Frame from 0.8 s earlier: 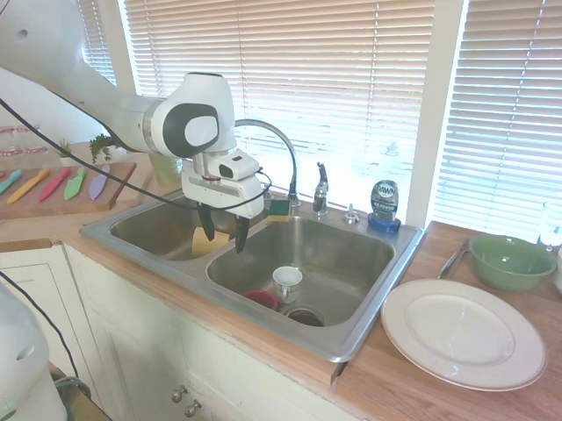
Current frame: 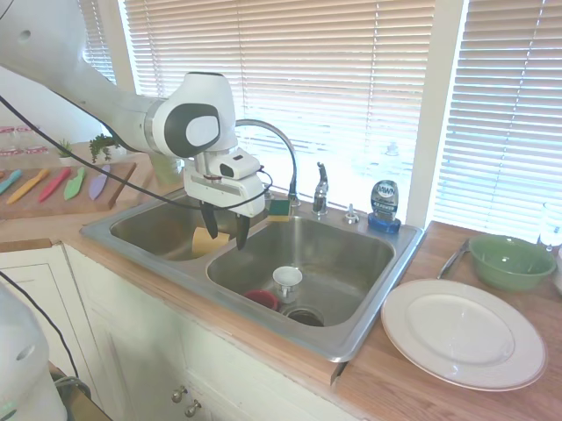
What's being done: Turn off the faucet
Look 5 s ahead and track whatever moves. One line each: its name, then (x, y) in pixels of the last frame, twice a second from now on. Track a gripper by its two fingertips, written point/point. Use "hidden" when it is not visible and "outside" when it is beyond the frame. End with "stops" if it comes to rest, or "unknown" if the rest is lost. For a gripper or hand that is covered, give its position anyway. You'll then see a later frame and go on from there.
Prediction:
chrome faucet handle: (322, 177) (322, 177) (322, 177) (322, 177) (322, 177) (322, 177) (322, 177) (322, 179) (320, 185) (317, 189) (317, 189)
robot gripper: (213, 239)/(240, 250) (225, 242)/(238, 248) (246, 227)/(252, 229) (277, 198)/(279, 199) (310, 164)/(311, 165) (313, 167)/(315, 168) (316, 170)/(318, 171) (318, 172)/(320, 172) (316, 175)/(318, 176) (313, 181)/(314, 182) (304, 186)/(306, 187)

